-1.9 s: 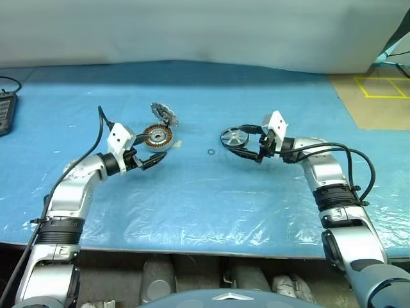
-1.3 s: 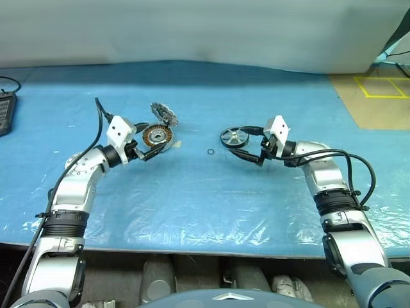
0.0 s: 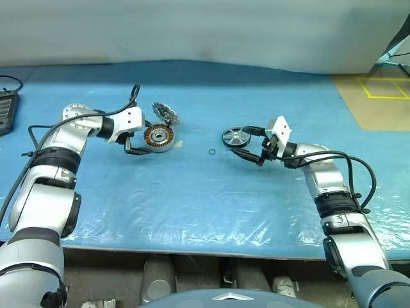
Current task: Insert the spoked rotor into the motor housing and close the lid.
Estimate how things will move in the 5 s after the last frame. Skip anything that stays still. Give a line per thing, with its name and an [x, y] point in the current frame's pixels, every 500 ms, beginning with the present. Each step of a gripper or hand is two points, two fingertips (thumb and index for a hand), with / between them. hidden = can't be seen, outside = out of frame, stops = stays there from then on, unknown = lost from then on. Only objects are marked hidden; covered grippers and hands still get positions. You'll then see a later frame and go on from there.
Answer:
motor housing with copper coils: [160, 137] [161, 137] [162, 137] [168, 141] [177, 146] [185, 152] [190, 162] [191, 167] [192, 170] [190, 170] [186, 174]
round metal motor lid: [166, 114] [168, 114] [169, 114] [176, 117] [184, 122] [193, 127] [198, 137] [201, 144] [203, 148] [201, 148] [195, 151]
left gripper: [152, 126]/[154, 151] [156, 130]/[157, 154] [159, 133]/[159, 157] [167, 138]/[164, 160] [176, 145]/[174, 162] [186, 151]/[183, 164] [192, 156]/[188, 170] [195, 156]/[189, 170] [194, 154]/[183, 175] [193, 155]/[175, 179] [195, 156]/[170, 183]

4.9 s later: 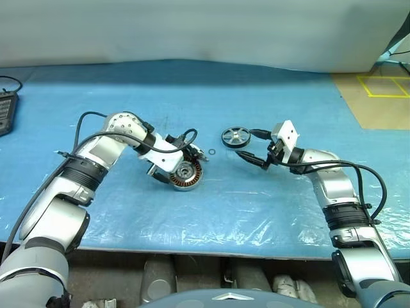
motor housing with copper coils: [186, 174] [186, 173] [186, 173] [186, 173] [186, 172] [186, 172] [186, 168] [197, 167] [199, 175] stops
round metal motor lid: [195, 151] [196, 151] [196, 151] [196, 151] [195, 150] [193, 147] [191, 144] [189, 135] [196, 145] [199, 149] [198, 151]
left gripper: [195, 157]/[170, 183] [193, 153]/[169, 182] [192, 151]/[168, 180] [194, 158]/[169, 185] [193, 162]/[170, 186] [190, 164]/[174, 186] [191, 162]/[179, 182] [201, 166]/[196, 184] [204, 172]/[199, 195] [203, 169]/[198, 198] [192, 162]/[190, 195]
right gripper: [248, 131]/[235, 151] [248, 132]/[235, 152] [247, 132]/[234, 152] [247, 132]/[234, 152] [248, 132]/[235, 152] [248, 133]/[235, 153] [249, 133]/[235, 153] [249, 133]/[236, 153] [249, 130]/[236, 150] [247, 128]/[234, 148] [238, 133]/[228, 154]

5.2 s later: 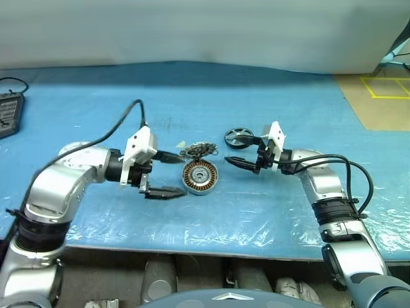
small black ring: [215, 152] [212, 151] [212, 151] [214, 153] [217, 155] [220, 157] [206, 165] [196, 171] [195, 173] [197, 173] [200, 174]
spoked rotor: [239, 138] [236, 137] [235, 133] stops
left gripper: [186, 160]/[186, 193] [158, 146]/[173, 167] [162, 153]/[176, 174] [165, 157]/[178, 180] [168, 162]/[180, 187] [172, 167]/[182, 194] stops
right gripper: [234, 137]/[224, 158] [225, 146]/[219, 166] [218, 146]/[211, 164] [217, 147]/[211, 162] [218, 150]/[215, 161] [219, 153]/[218, 160] [204, 162]/[203, 169] [194, 167]/[193, 175] [192, 169]/[192, 178] [191, 165]/[190, 183] [190, 164]/[190, 183]

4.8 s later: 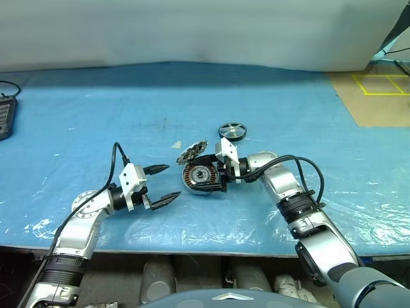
right gripper: [190, 162]/[189, 187] [191, 167]/[191, 178] [192, 169]/[192, 173] [191, 170]/[193, 174] [192, 169]/[193, 172] [193, 171]/[195, 175] [193, 172]/[195, 175] [194, 172]/[196, 175] [196, 174]/[198, 177] stops

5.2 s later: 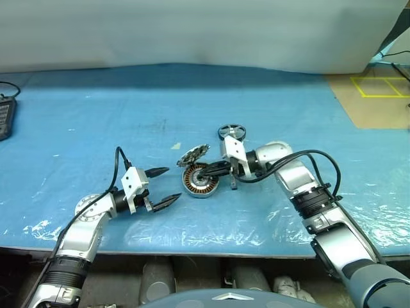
spoked rotor: [232, 133] [231, 133] [231, 133] [224, 140] [230, 163] [235, 168] [240, 167] stops
right gripper: [198, 173]/[200, 175] [229, 142]/[229, 147] [236, 125]/[231, 137] [234, 124]/[229, 136] [230, 123]/[225, 136] [232, 127]/[228, 141] [237, 132]/[233, 151] [240, 143]/[238, 166] [241, 153]/[239, 177] [242, 157]/[240, 175] [242, 154]/[239, 170]
human hand: outside [379, 207]/[377, 198] [247, 132]/[245, 124] [230, 129]/[223, 126] [244, 147]/[233, 161] [302, 171]/[293, 186] [374, 198]/[370, 209] outside outside outside outside

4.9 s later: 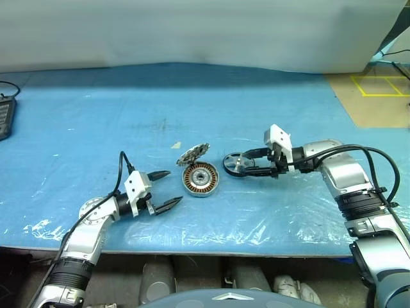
right gripper: [242, 155]/[240, 171] [242, 154]/[239, 169] [244, 155]/[239, 170] [245, 163]/[242, 174] [245, 159]/[243, 168] [244, 156]/[242, 163] [243, 155]/[240, 168] [241, 153]/[238, 170] [238, 154]/[235, 170] [239, 156]/[236, 172] [239, 158]/[237, 175]

